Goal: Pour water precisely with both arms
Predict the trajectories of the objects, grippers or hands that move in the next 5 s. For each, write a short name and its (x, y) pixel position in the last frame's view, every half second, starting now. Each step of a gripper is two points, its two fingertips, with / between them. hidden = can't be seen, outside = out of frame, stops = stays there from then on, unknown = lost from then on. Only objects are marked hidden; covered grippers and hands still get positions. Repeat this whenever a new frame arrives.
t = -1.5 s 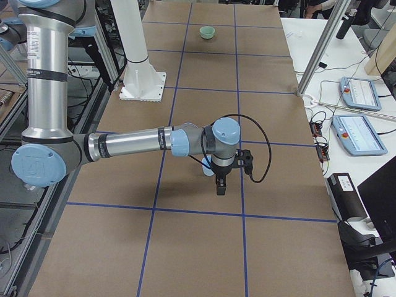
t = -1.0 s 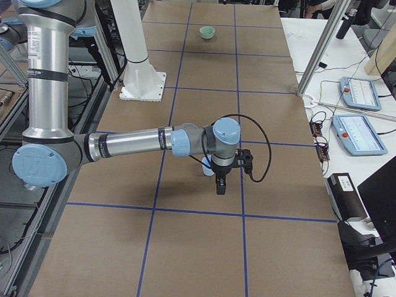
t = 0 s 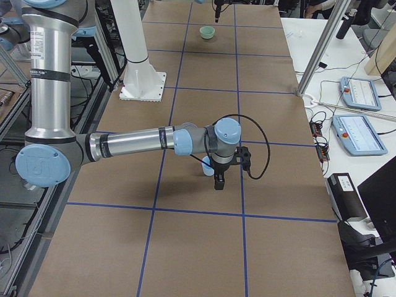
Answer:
pale green bowl: (207, 32) (207, 32) (207, 32) (207, 32) (213, 36) (214, 53) (214, 71) (214, 79) (213, 82) (213, 84) (213, 85)
robot's left gripper: (218, 20)/(217, 25) (215, 25)/(213, 29) (213, 28)/(210, 33) (211, 31)/(210, 33) (213, 35)/(213, 36) (220, 48)/(220, 48) (215, 68)/(215, 68) (212, 79)/(212, 79) (212, 80)/(212, 81) (213, 78)/(214, 81) (219, 70)/(220, 74)
robot's right gripper: (216, 168)/(217, 187) (214, 165)/(216, 184) (213, 166)/(215, 185) (213, 166)/(215, 185) (214, 166)/(216, 185) (213, 167)/(215, 186) (214, 167)/(216, 186) (214, 166)/(216, 185) (214, 167)/(217, 186) (215, 166)/(219, 185) (214, 159)/(221, 175)

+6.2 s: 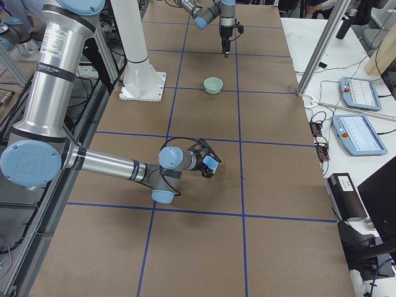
light blue cup: (210, 165) (210, 165) (210, 165) (210, 165) (210, 165) (213, 161) (223, 148) (232, 135) (229, 119) (216, 99) (211, 89)
robot's left gripper: (224, 56)/(226, 60) (224, 55)/(226, 59) (223, 54)/(226, 58) (223, 54)/(225, 58) (223, 54)/(225, 58) (223, 54)/(225, 58) (224, 53)/(226, 57) (227, 41)/(229, 44) (227, 35)/(228, 39) stops
robot's right gripper: (202, 157)/(212, 171) (200, 160)/(211, 174) (202, 160)/(212, 174) (202, 159)/(212, 173) (204, 159)/(214, 173) (206, 160)/(215, 173) (208, 160)/(215, 170) (225, 141)/(232, 150) (229, 112)/(236, 119) (213, 93)/(220, 97) (207, 88)/(213, 90)

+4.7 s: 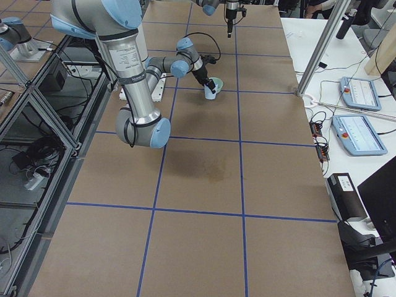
light blue cup: (210, 91) (212, 87) (213, 83) (211, 82) (210, 81) (211, 80) (212, 79) (212, 78) (213, 77) (220, 83) (225, 100)
robot's right gripper: (208, 91)/(215, 94) (207, 87)/(214, 88) (211, 85)/(218, 84) (212, 86)/(219, 83) (208, 85)/(216, 80) (209, 84)/(217, 78) (210, 85)/(217, 79) (210, 85)/(217, 79) (211, 82)/(218, 76) (216, 85)/(222, 83) (230, 96)/(236, 101)

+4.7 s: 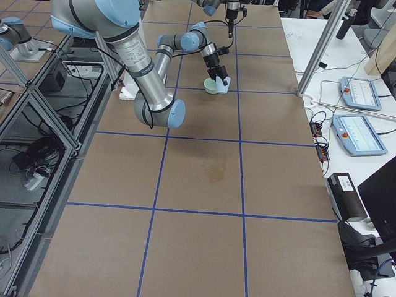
light blue cup: (223, 85) (226, 111) (229, 136) (231, 157) (229, 160) (227, 162) (225, 163) (224, 163) stops
robot's right gripper: (221, 87)/(227, 87) (235, 106)/(240, 113) (234, 135)/(237, 145) (229, 155)/(229, 167) (227, 157)/(228, 170) (225, 158)/(226, 170) (223, 159)/(225, 170) (222, 159)/(224, 171) (221, 157)/(223, 173) (221, 156)/(224, 172) (222, 151)/(225, 167)

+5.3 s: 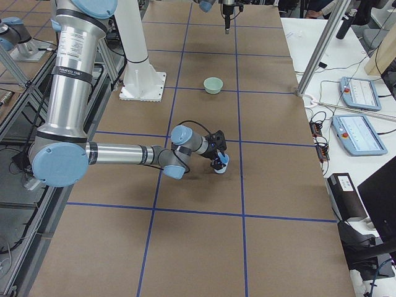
pale green bowl: (213, 85) (213, 85) (213, 85) (213, 85) (213, 85) (213, 85) (213, 85) (215, 72) (218, 58) (218, 44) (218, 31)
robot's left gripper: (227, 32)/(227, 36) (227, 33)/(228, 37) (225, 45)/(226, 49) (220, 61)/(222, 67) (216, 71)/(216, 78) (214, 75)/(215, 82) (213, 80)/(214, 82) (215, 77)/(215, 78) (219, 56)/(219, 56) (218, 36)/(218, 36) (219, 28)/(219, 28)
robot's right gripper: (222, 150)/(225, 166) (225, 153)/(228, 170) (234, 156)/(238, 175) (238, 165)/(244, 185) (231, 174)/(239, 194) (226, 171)/(233, 192) (224, 171)/(231, 192) (225, 171)/(232, 192) (226, 171)/(233, 192) (225, 172)/(232, 193) (223, 176)/(231, 196)

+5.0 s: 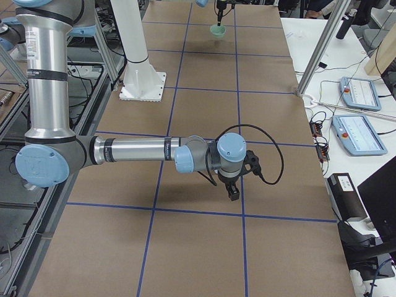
robot's left gripper: (219, 28)/(219, 28) (218, 28)/(218, 28) (218, 28)/(218, 29) (224, 18)/(222, 23) (226, 2)/(224, 7) outside outside outside/(218, 3) stops
robot's right gripper: (223, 175)/(231, 195) (221, 179)/(230, 199) (222, 177)/(231, 197) (223, 175)/(231, 195) (224, 174)/(231, 195) (225, 179)/(232, 201) (223, 181)/(229, 203) (222, 180)/(228, 202) (222, 181)/(227, 203) (220, 186)/(224, 207) (222, 182)/(227, 203)

